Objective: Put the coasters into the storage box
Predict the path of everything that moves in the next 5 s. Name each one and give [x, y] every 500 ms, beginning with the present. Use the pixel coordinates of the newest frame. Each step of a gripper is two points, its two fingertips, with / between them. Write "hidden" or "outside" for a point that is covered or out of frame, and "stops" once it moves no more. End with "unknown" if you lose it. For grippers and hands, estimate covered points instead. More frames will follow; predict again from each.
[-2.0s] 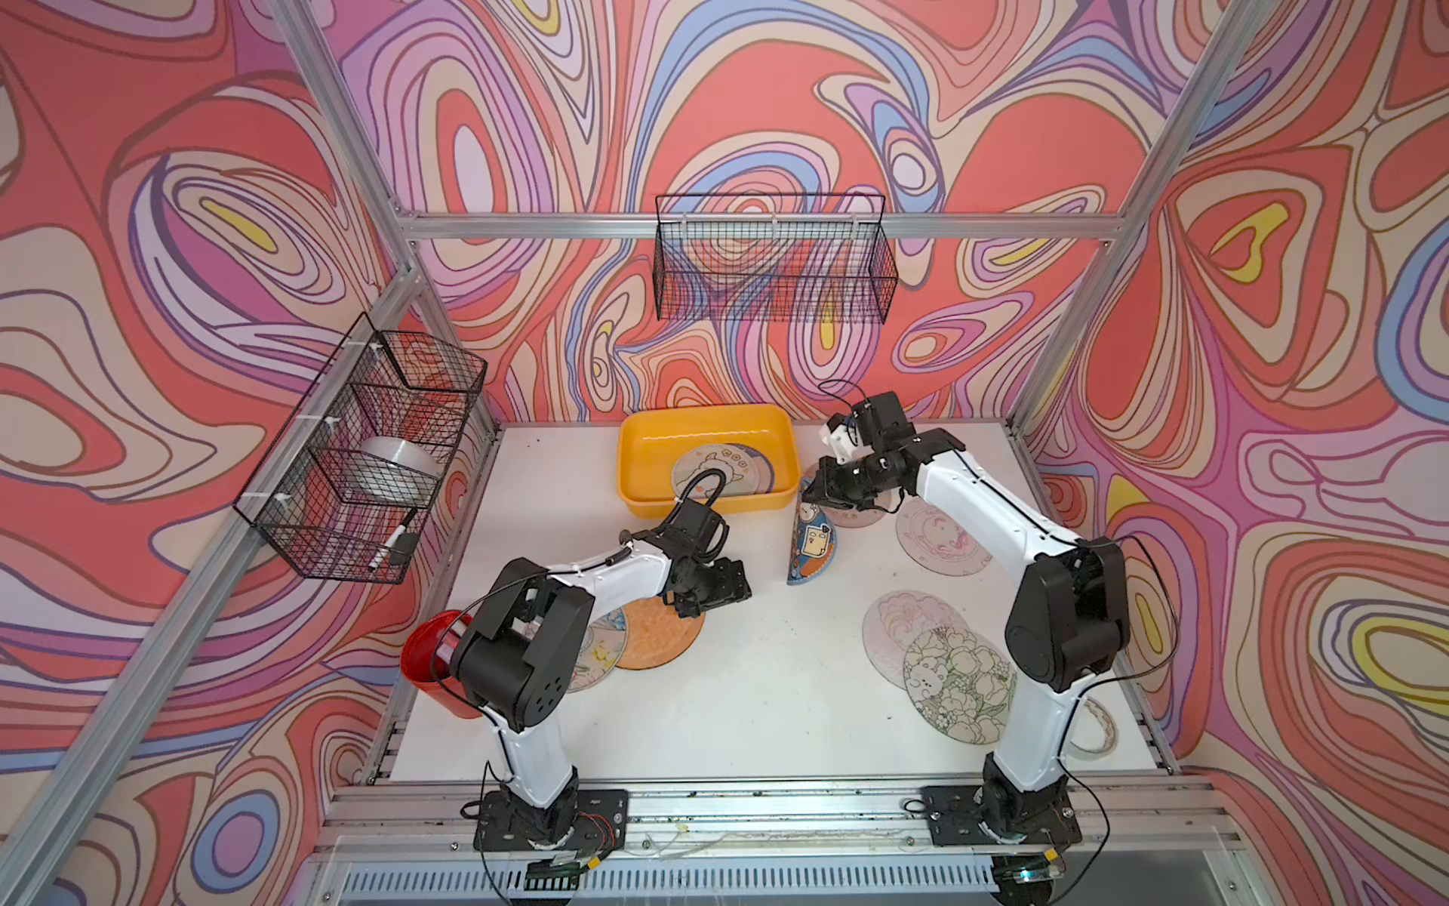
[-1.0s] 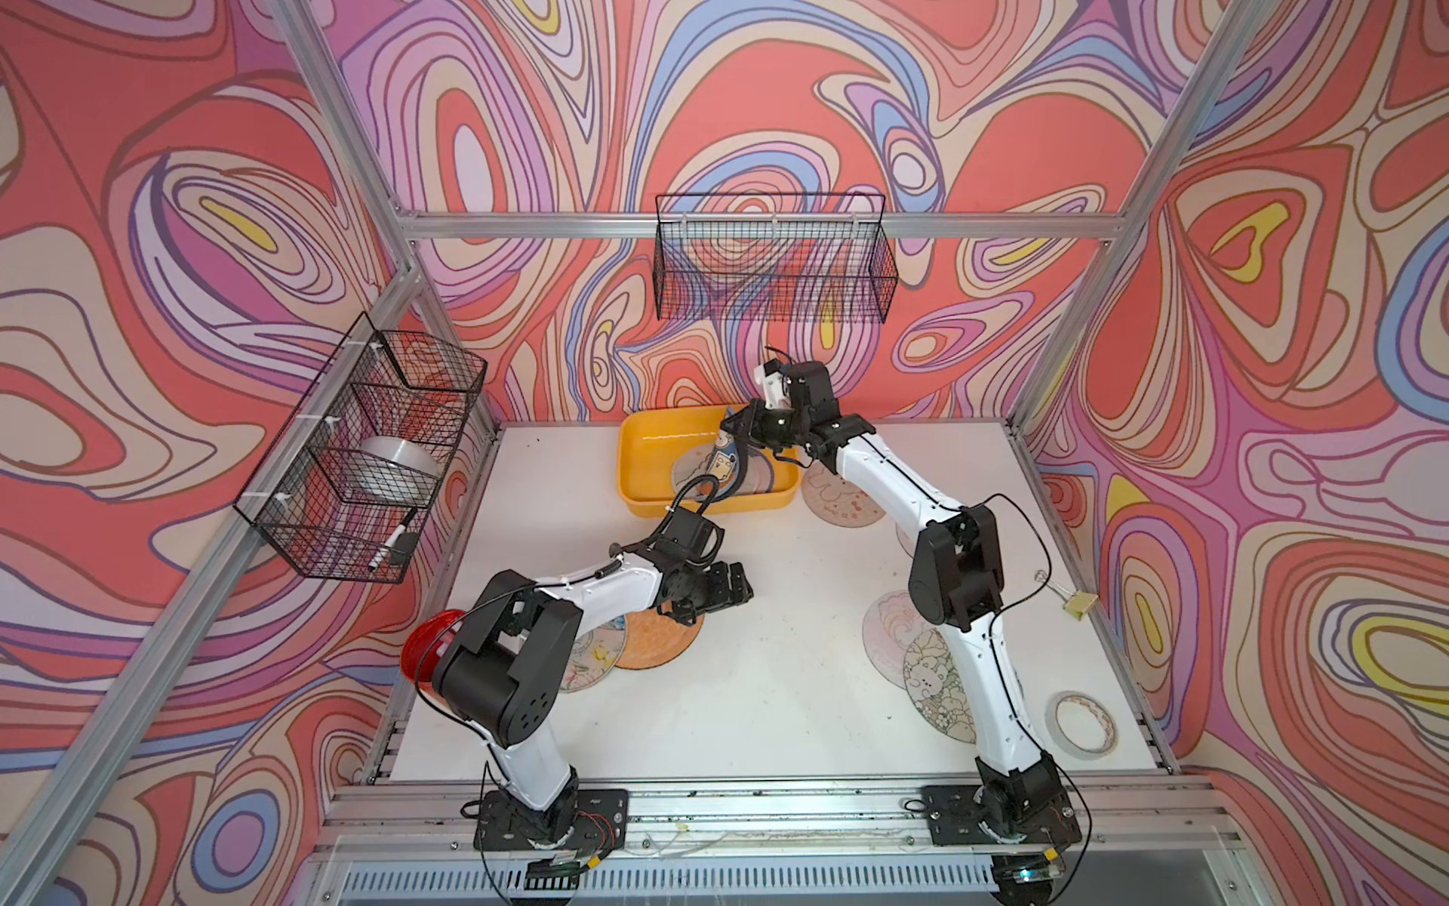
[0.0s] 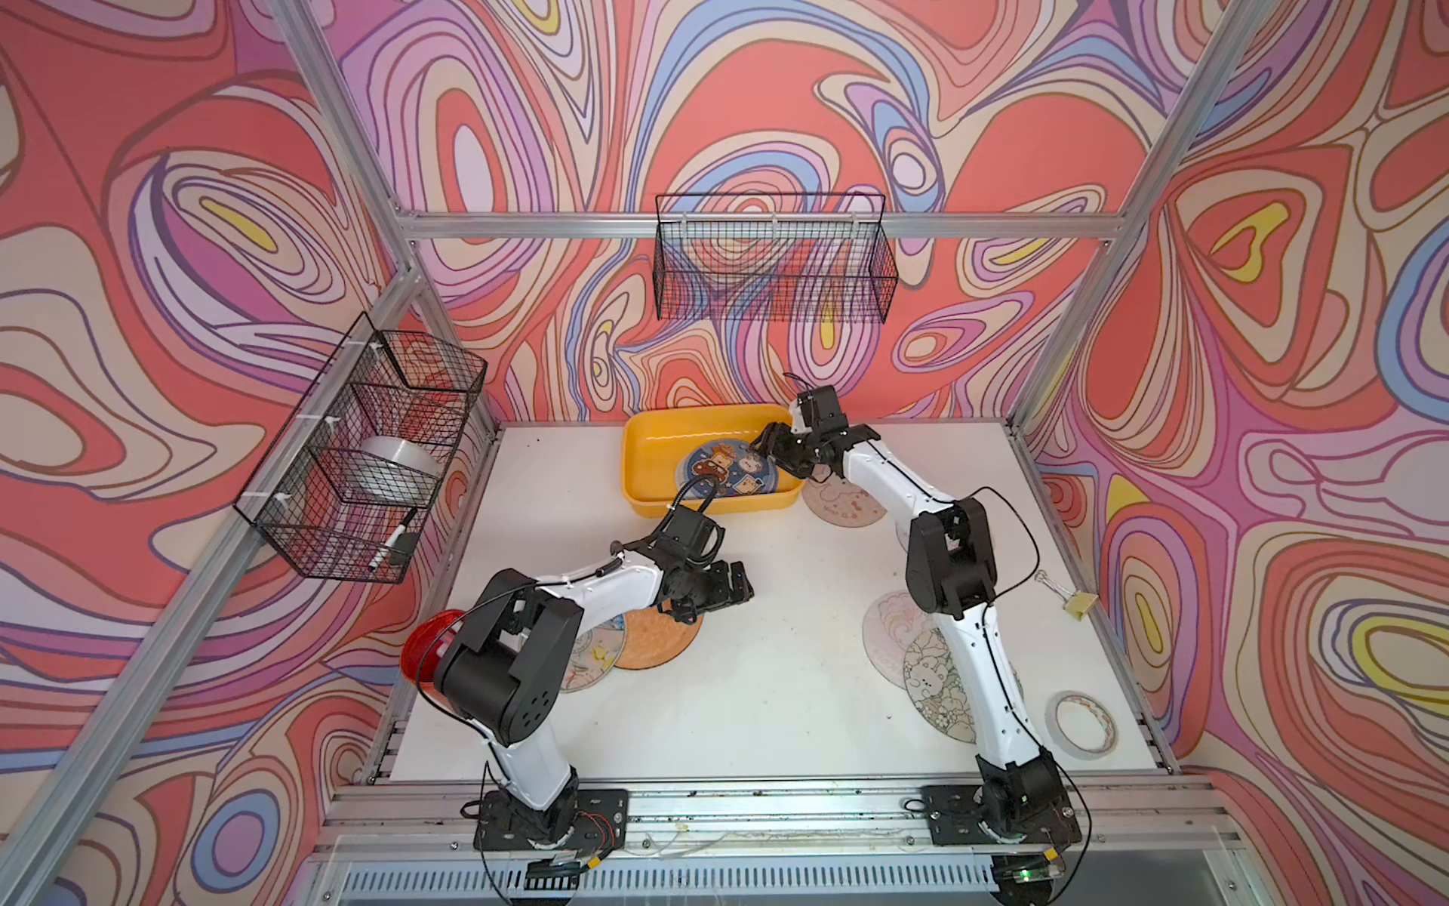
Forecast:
pale pink coaster: [944, 535] [944, 535] [944, 535] [944, 535] [944, 535] [944, 535] [943, 535] [924, 539] [857, 555] [803, 569] [797, 572]
robot's left gripper: [707, 607]/[751, 594] [706, 604]/[751, 591] [716, 604]/[763, 592] [721, 603]/[769, 592] [723, 601]/[772, 590] [723, 601]/[772, 591] [723, 601]/[772, 591] [727, 600]/[776, 590] [729, 598]/[777, 589] [729, 597]/[777, 588] [732, 581]/[774, 573]
robot's right gripper: [753, 445]/[777, 460] [783, 440]/[814, 453] [888, 470]/[935, 487] [952, 503]/[1001, 522] [934, 516]/[978, 537] [953, 507]/[999, 528] [954, 503]/[996, 526] [913, 511]/[954, 530] [849, 534]/[890, 546] [796, 571]/[838, 577] [816, 562]/[858, 568]

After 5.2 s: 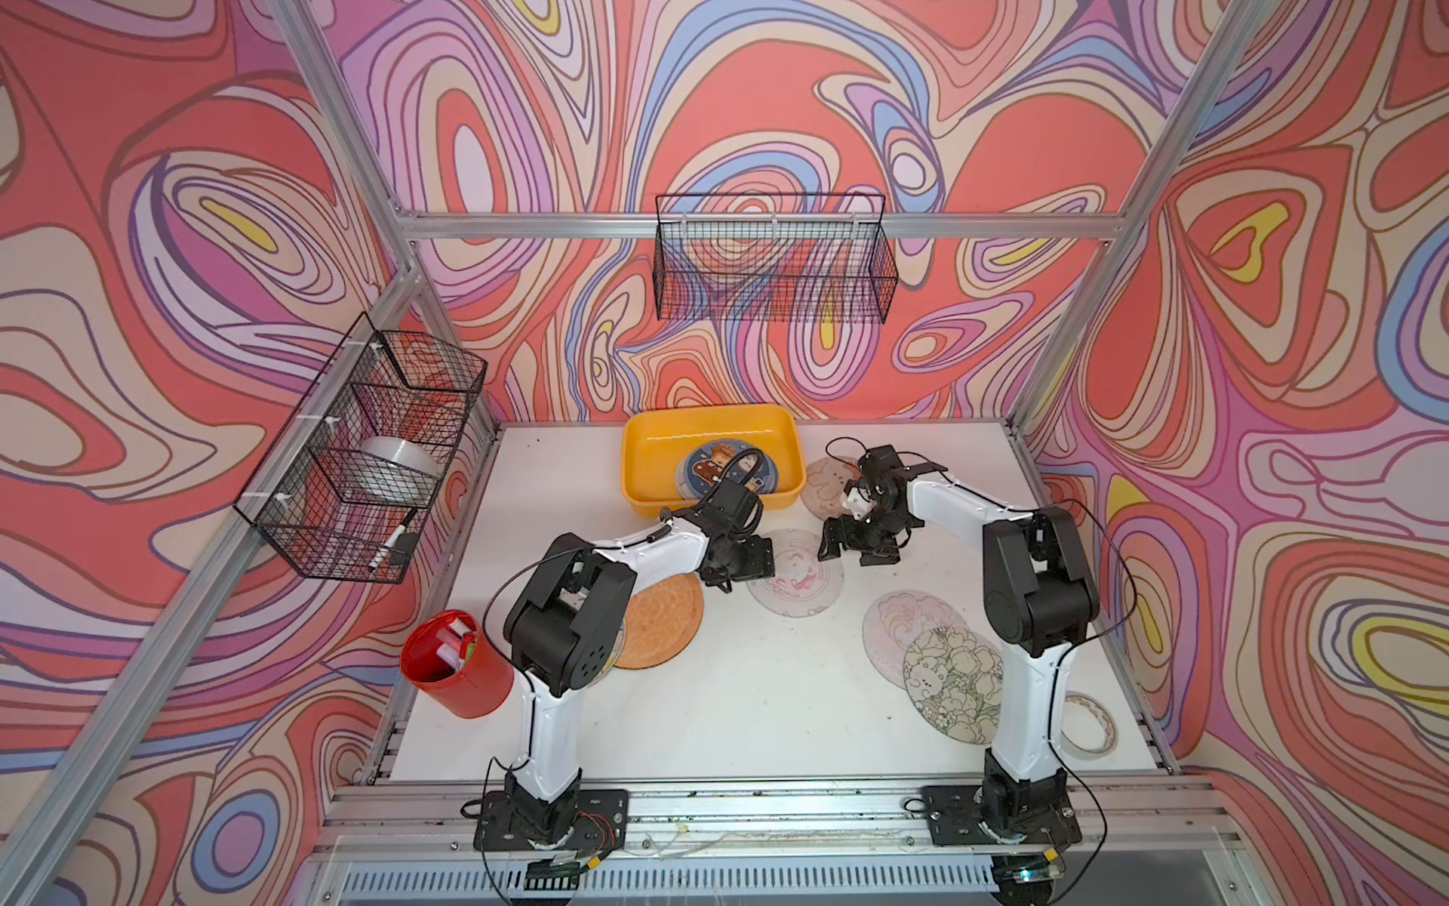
pale pink coaster: [795, 573] [795, 573] [795, 573] [795, 573] [807, 522] [760, 455] [727, 453] [722, 466] stops
robot's left gripper: [734, 575]/[774, 569] [746, 573]/[778, 569] [747, 573]/[778, 570] [741, 579]/[779, 574] [718, 591]/[764, 582] stops
robot's right gripper: [819, 559]/[860, 565] [820, 559]/[845, 564] [822, 563]/[834, 566] [826, 564]/[827, 565] [808, 502]/[809, 502] [765, 437]/[766, 438] [721, 444]/[722, 444] [732, 462]/[745, 467] [751, 461]/[776, 466] [823, 435]/[865, 444] [838, 463]/[879, 471]

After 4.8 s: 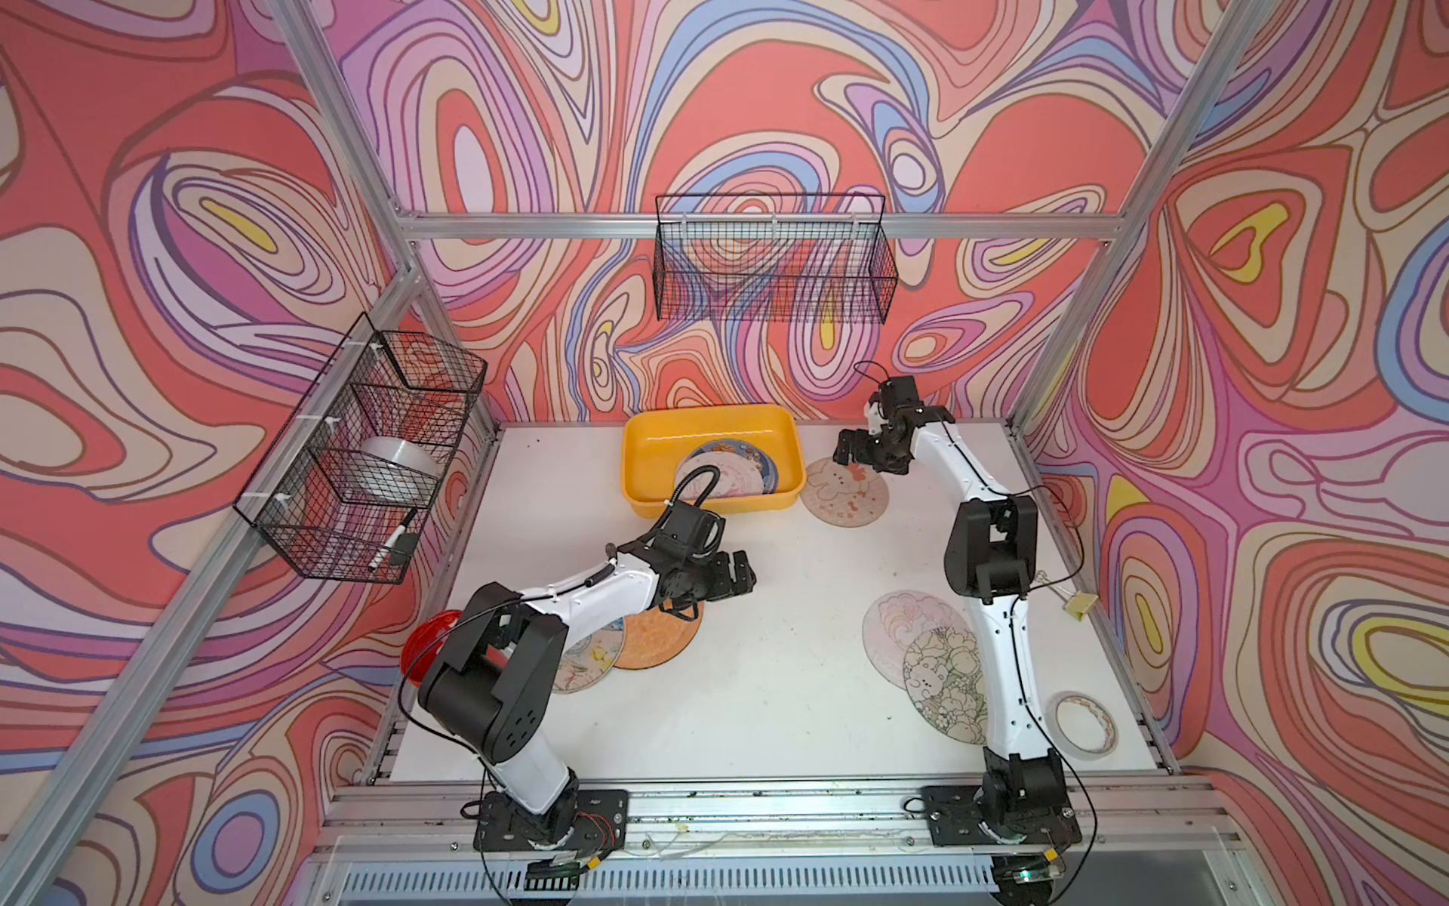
beige patterned coaster: [844, 492] [841, 497] [838, 503] [835, 509] [831, 516] [830, 519] [823, 533] [813, 544] stops
robot's left gripper: [706, 592]/[754, 579] [708, 592]/[756, 579] [709, 592]/[757, 580] [711, 591]/[759, 578] [715, 588]/[763, 575] [715, 589]/[763, 576] [721, 586]/[768, 575] [734, 576]/[782, 566] [748, 562]/[785, 556] [763, 559]/[795, 556] [765, 557]/[797, 553]
robot's right gripper: [837, 458]/[878, 465] [840, 459]/[880, 468] [832, 460]/[869, 467] [836, 496]/[875, 503] [841, 483]/[881, 490] [829, 476]/[867, 484] [824, 515]/[862, 520] [827, 539]/[866, 543] [832, 530]/[866, 535] [833, 531]/[856, 536] [843, 540]/[845, 541]

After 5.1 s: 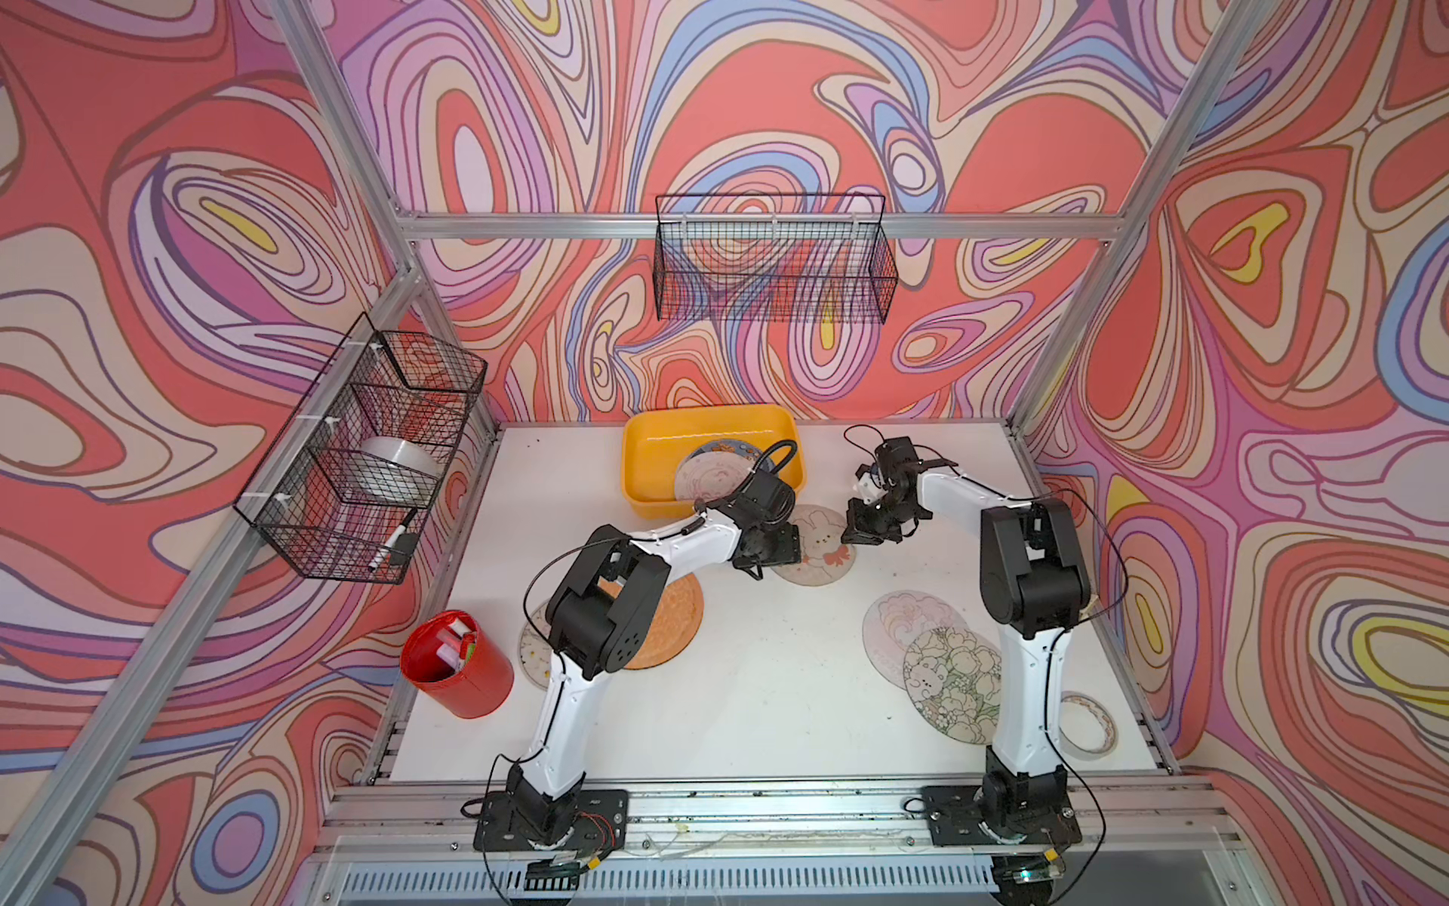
beige patterned coaster: [811, 546] [824, 523] [790, 448] [731, 453] [721, 450] [724, 458] [731, 469] stops
robot's left gripper: [764, 557]/[799, 553] [745, 581]/[790, 576] [723, 590]/[771, 581] [703, 599]/[751, 588] [701, 601]/[750, 590] [700, 601]/[749, 590] [702, 600]/[750, 589] [710, 597]/[758, 587] stops
robot's right gripper: [843, 540]/[844, 541] [848, 507]/[850, 507] [808, 435]/[810, 436] [734, 439]/[736, 439] [716, 433]/[717, 433] [752, 451]/[772, 459] [772, 458]/[805, 466] [850, 517]/[898, 531] [921, 575]/[975, 598] [926, 589]/[978, 616] [919, 594]/[966, 626]

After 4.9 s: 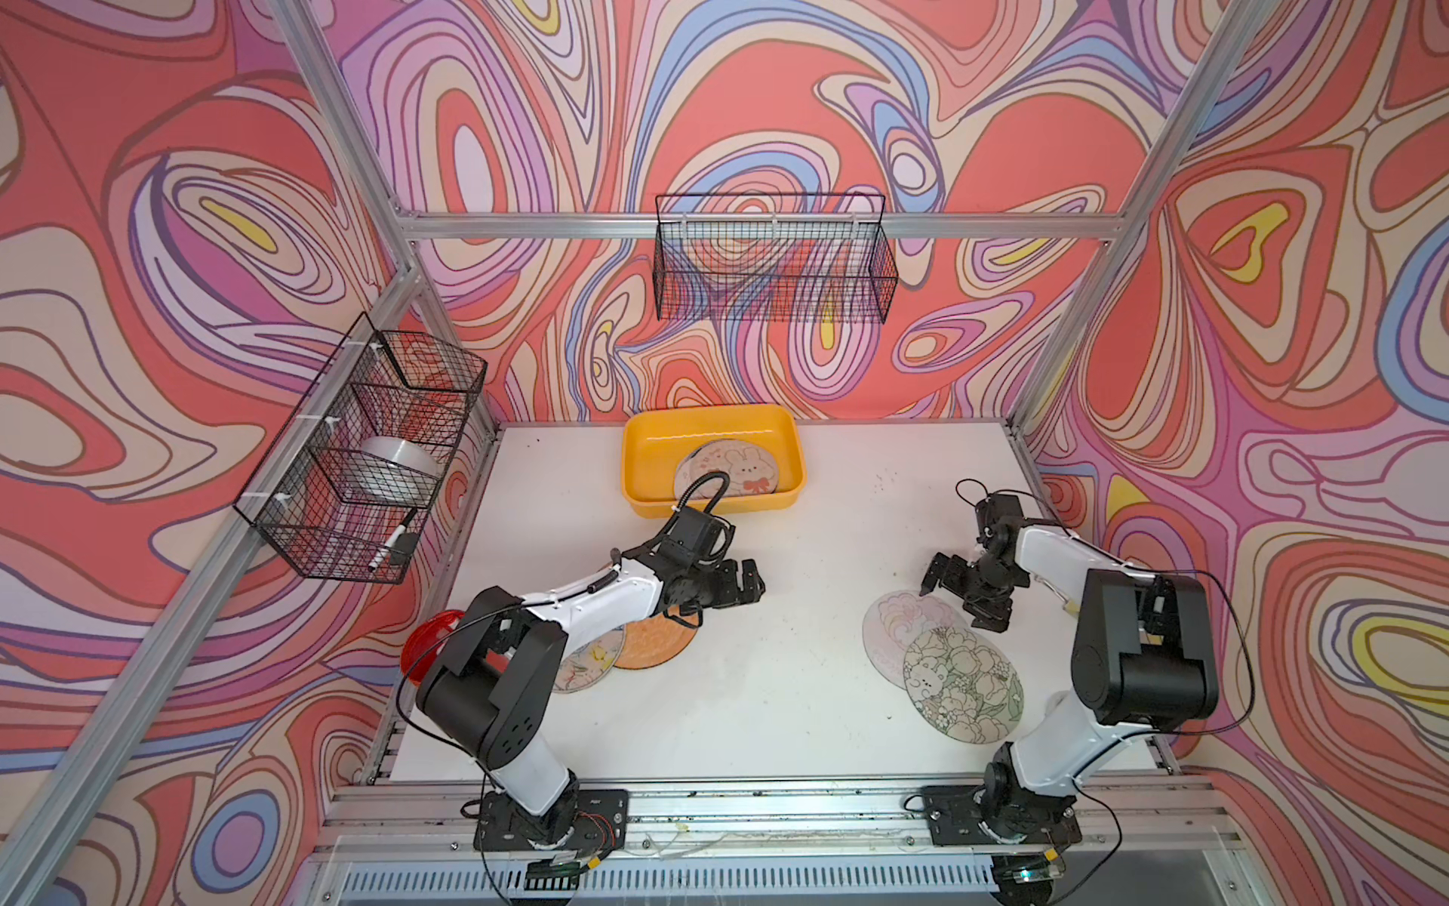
green floral coaster: [962, 684] [947, 679] [935, 675] [935, 675] [935, 675] [933, 675] [924, 657] [889, 601] [860, 577] [830, 574] [820, 578]
pale pink coaster: [917, 641] [894, 655] [876, 666] stops
robot's left gripper: [715, 599]/[763, 589] [716, 597]/[764, 587] [715, 595]/[764, 585] [717, 595]/[766, 585] [720, 591]/[769, 582] [719, 591]/[768, 584] [719, 592]/[768, 584] [718, 591]/[767, 584] [720, 592]/[769, 585] [744, 587]/[793, 582] [757, 582]/[804, 578]
robot's right gripper: [922, 595]/[971, 625] [876, 587]/[921, 618] [821, 584]/[867, 609] [911, 626]/[960, 668] [950, 668]/[994, 725] [944, 678]/[974, 740] [927, 634]/[952, 692] [904, 578]/[935, 625] [866, 530]/[900, 566] [817, 531]/[854, 556] [842, 549]/[885, 570]

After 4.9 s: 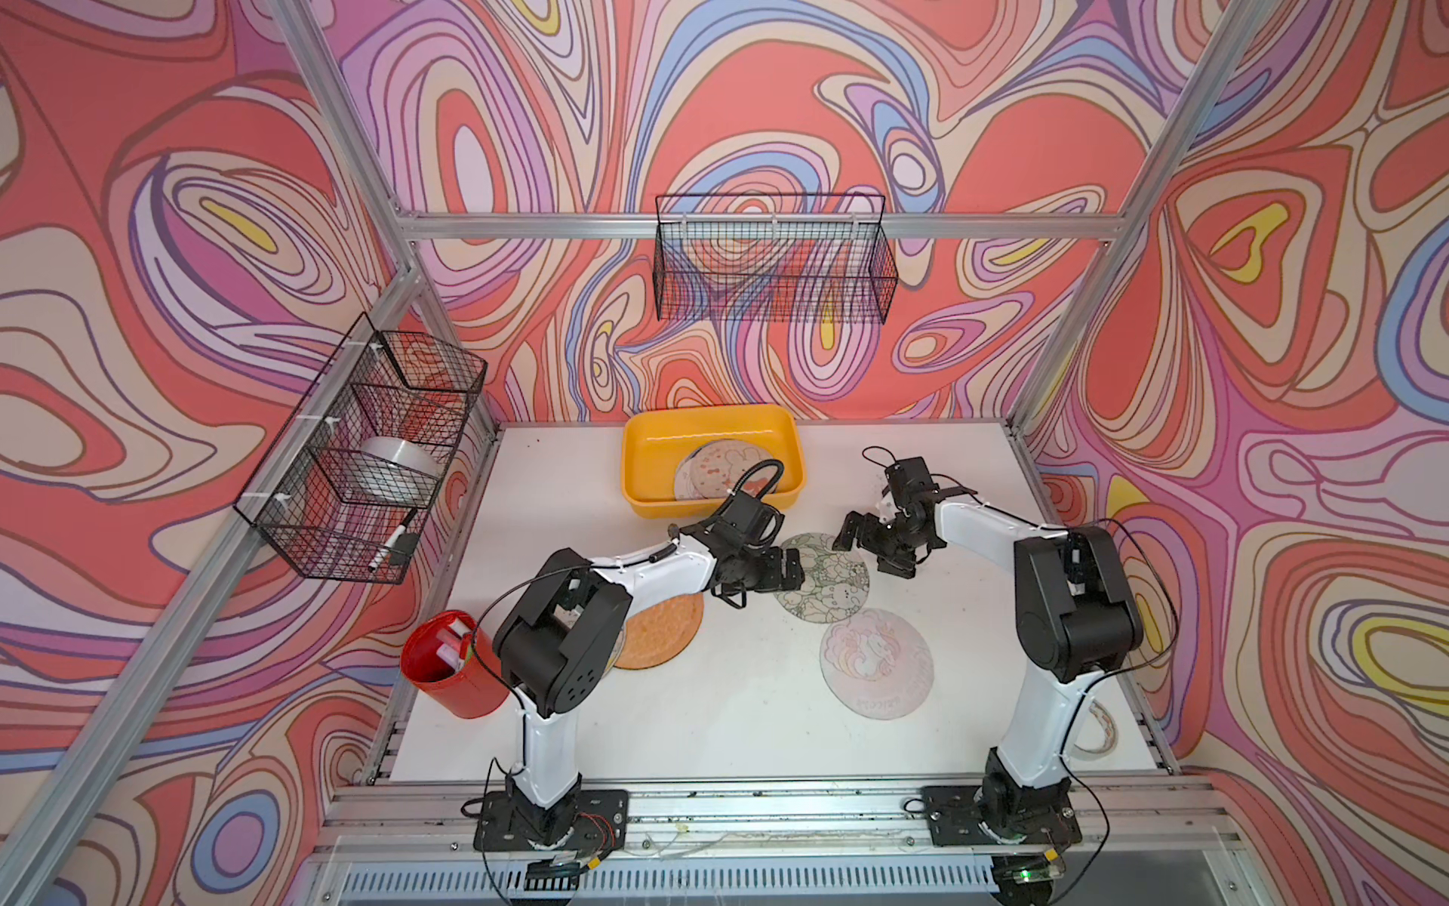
green floral coaster: [820, 578] [820, 578] [820, 578] [818, 580] [823, 562] [801, 481] [762, 452] [737, 459] stops
robot's left gripper: [755, 583]/[804, 578] [766, 576]/[805, 573] [769, 575]/[803, 572] [770, 575]/[803, 573] [755, 590]/[796, 586] [721, 587]/[767, 577] [707, 598]/[755, 586] stops
robot's right gripper: [835, 548]/[879, 569] [850, 560]/[883, 575] [844, 567]/[867, 578] [849, 576]/[854, 579] [849, 559]/[850, 560] [817, 467]/[819, 468] [755, 436]/[756, 436] [723, 449]/[724, 449] [757, 464]/[758, 464] [764, 461]/[780, 469] [779, 461]/[810, 474]

